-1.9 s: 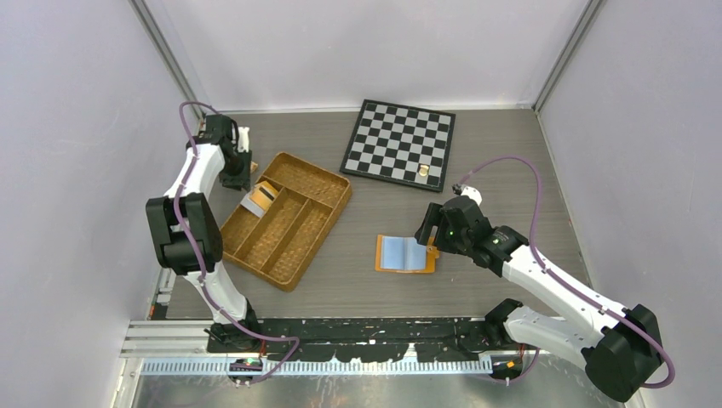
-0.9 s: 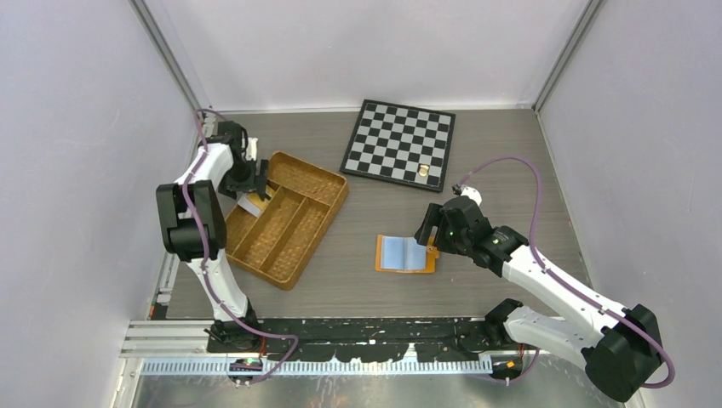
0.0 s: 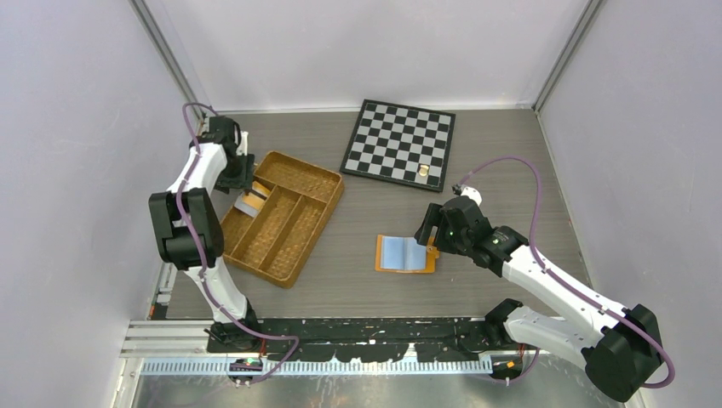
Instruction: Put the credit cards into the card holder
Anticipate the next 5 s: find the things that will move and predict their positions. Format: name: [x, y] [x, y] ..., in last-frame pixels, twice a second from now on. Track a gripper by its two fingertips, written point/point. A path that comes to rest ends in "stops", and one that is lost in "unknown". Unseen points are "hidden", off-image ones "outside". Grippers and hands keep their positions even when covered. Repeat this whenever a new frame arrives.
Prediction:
silver credit card: [249, 204] [248, 204] [244, 205] [240, 206] [240, 206] [238, 205] [232, 204] stops
orange credit card: [257, 195] [254, 198] [251, 198] [247, 197] [246, 197] [243, 195] [236, 197] stops
robot's left gripper: [229, 192]/[247, 192] [234, 194]/[261, 194] [232, 201]/[260, 199] [225, 201]/[253, 199] [221, 198]/[246, 196] [228, 195]/[237, 195] [229, 192]/[234, 191] [227, 192]/[236, 192] [223, 194]/[233, 194] [221, 195]/[239, 195] [222, 205]/[233, 203]

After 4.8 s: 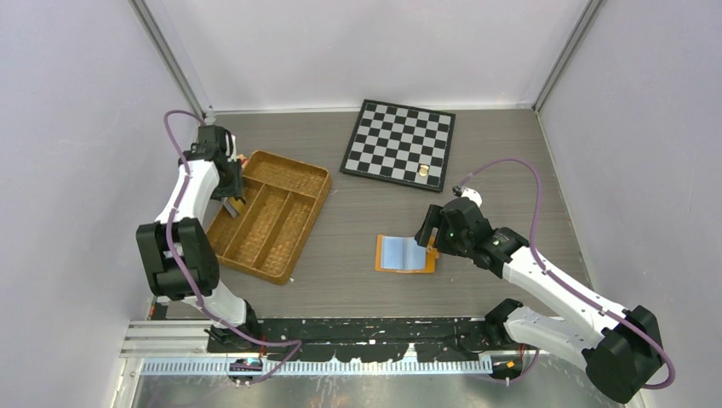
silver credit card: [230, 206] [230, 207] [230, 208] [228, 208] [223, 210] hidden [294, 176] [342, 221] [366, 248] [398, 237] [408, 240]
robot's left gripper: [222, 199]/[236, 198] [222, 206]/[229, 205] [226, 207]/[228, 206] [225, 207]/[226, 207] [216, 211]/[217, 211] [215, 191]/[216, 191] [282, 184]/[283, 184] [330, 223]/[330, 224] [346, 247]/[346, 248] [348, 229]/[364, 235] [370, 248]/[390, 249]
robot's right gripper: [417, 237]/[443, 243] [415, 237]/[440, 243] [414, 237]/[439, 243] [414, 238]/[439, 244] [412, 239]/[437, 245] [410, 232]/[435, 235] [400, 224]/[420, 220] [376, 226]/[390, 218] [365, 249]/[367, 247] [397, 229]/[397, 229] [414, 243]/[414, 243]

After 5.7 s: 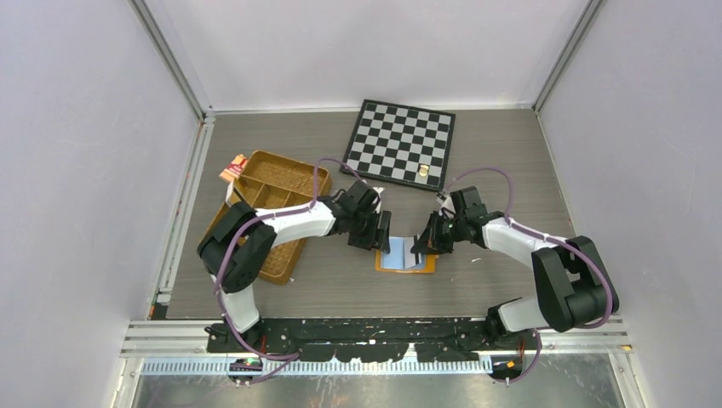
robot's left gripper: [372, 248]/[389, 251] [375, 247]/[386, 249] [379, 243]/[385, 245] [380, 243]/[385, 244] [380, 243]/[383, 244] [378, 245]/[381, 246] [372, 251]/[377, 252] [380, 257]/[385, 258] [386, 259]/[390, 259] [387, 259]/[390, 259] [361, 245]/[381, 251]
robot's right gripper: [413, 251]/[413, 251] [411, 250]/[411, 250] [411, 251]/[411, 251] [412, 252]/[412, 252] [409, 252]/[409, 252] [408, 252]/[409, 253] [412, 250]/[424, 256] [414, 256]/[429, 260] [408, 257]/[421, 260] [403, 257]/[414, 259] [401, 238]/[423, 239]

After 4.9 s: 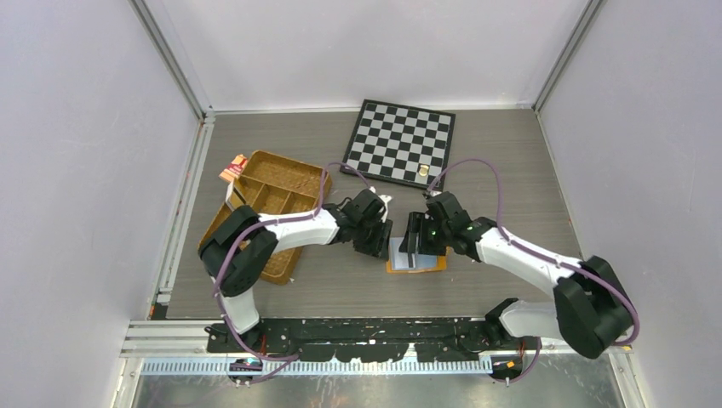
orange credit card: [236, 198] hidden hidden [236, 202] [236, 202] [236, 202] [235, 202] [234, 202] [233, 202] [290, 206] [352, 216]
robot's left gripper: [378, 254]/[388, 257] [299, 196]/[326, 204] [228, 195]/[257, 196] [227, 204]/[238, 202] [231, 205]/[239, 204] [229, 204]/[236, 203] [228, 203]/[235, 202] [230, 202]/[232, 202] [225, 203]/[226, 203] [244, 185]/[245, 185] [337, 217]/[337, 218]
robot's right gripper: [401, 249]/[418, 251] [413, 228]/[435, 230] [418, 232]/[439, 234] [419, 234]/[440, 236] [419, 235]/[440, 238] [419, 236]/[440, 239] [419, 235]/[439, 239] [418, 236]/[439, 240] [419, 236]/[439, 240] [414, 221]/[433, 222] [400, 215]/[414, 215]

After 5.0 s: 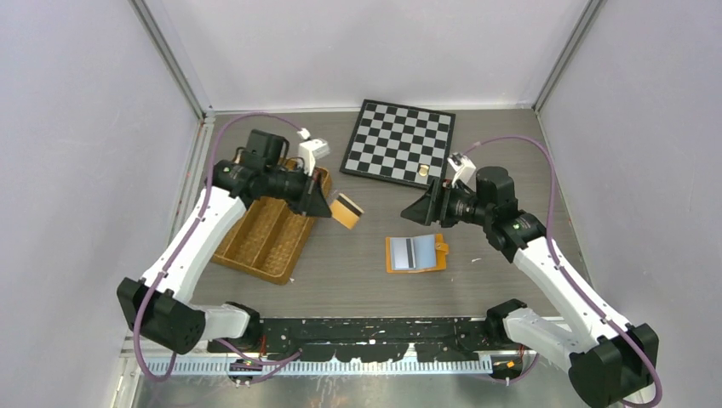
orange credit card: [346, 211] [373, 235] [379, 239] [381, 221] [384, 225] [395, 246] [402, 253] stops
robot's left gripper: [331, 213]/[332, 213] [361, 244]/[361, 244] [363, 234]/[369, 243] [375, 218]/[377, 219] [378, 223]/[378, 223] [396, 251]/[397, 251] [402, 257]/[402, 257] stops
robot's right gripper: [402, 214]/[417, 214] [379, 239]/[387, 235] [379, 235]/[379, 235] [382, 211]/[382, 211] [402, 219]/[418, 221] [424, 254]/[439, 257] [433, 258]/[437, 259] [436, 261]/[436, 261] [437, 261]/[437, 261] [439, 259]/[447, 261] [434, 253]/[439, 253]

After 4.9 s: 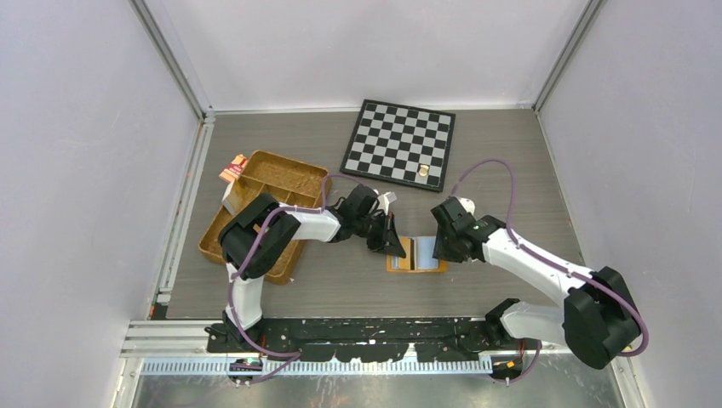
robot's right gripper: [436, 256]/[443, 257] [432, 256]/[436, 257] [434, 257]/[440, 258] [425, 255]/[430, 257] [421, 256]/[425, 258] [418, 253]/[421, 254] [415, 251]/[420, 254] [425, 260]/[425, 260] [435, 258]/[435, 258] stops

